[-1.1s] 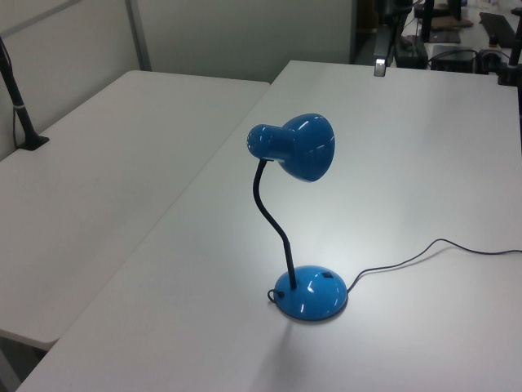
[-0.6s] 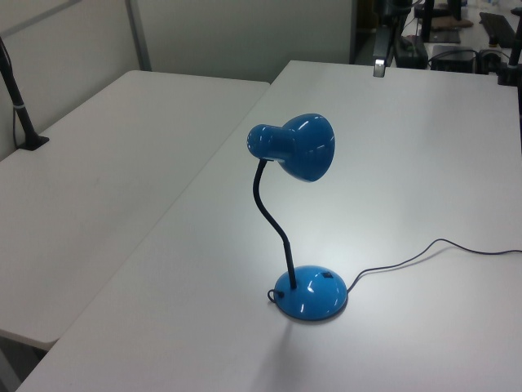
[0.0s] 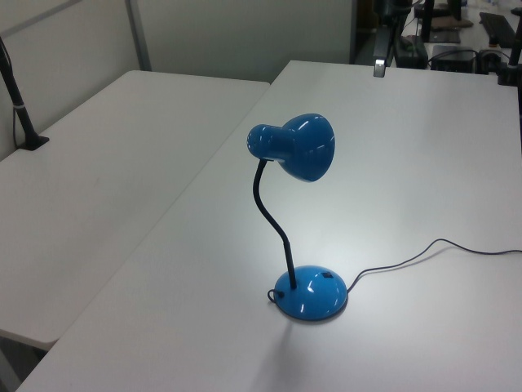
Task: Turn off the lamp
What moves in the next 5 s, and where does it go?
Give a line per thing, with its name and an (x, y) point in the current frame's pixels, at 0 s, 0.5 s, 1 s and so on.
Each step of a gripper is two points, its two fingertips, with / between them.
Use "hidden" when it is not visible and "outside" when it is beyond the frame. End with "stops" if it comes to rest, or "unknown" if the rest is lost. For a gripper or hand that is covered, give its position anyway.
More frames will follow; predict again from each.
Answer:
gripper: (386, 63)/(379, 77) (383, 77)/(386, 90) (392, 118)/(393, 126) (388, 167)/(388, 167) (366, 212)/(366, 212) (357, 244)/(357, 245) (347, 264)/(347, 264) (338, 266)/(337, 266) (334, 268)/(333, 268) (329, 272)/(329, 272) (329, 273)/(328, 273)

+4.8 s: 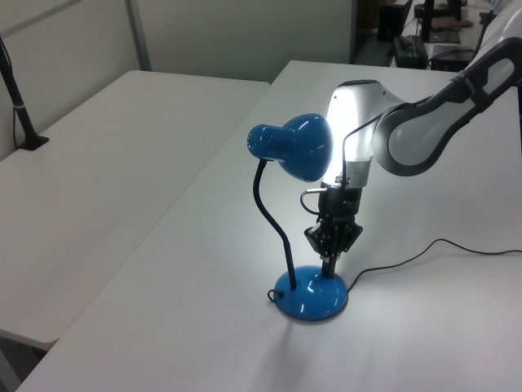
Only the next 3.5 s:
gripper: (328, 273)/(328, 273) (329, 274)/(328, 274) (329, 274)/(329, 274) (332, 274)/(332, 274) (346, 274)/(346, 274) (370, 219)/(369, 220) (399, 118)/(388, 129) (404, 60)/(398, 74)

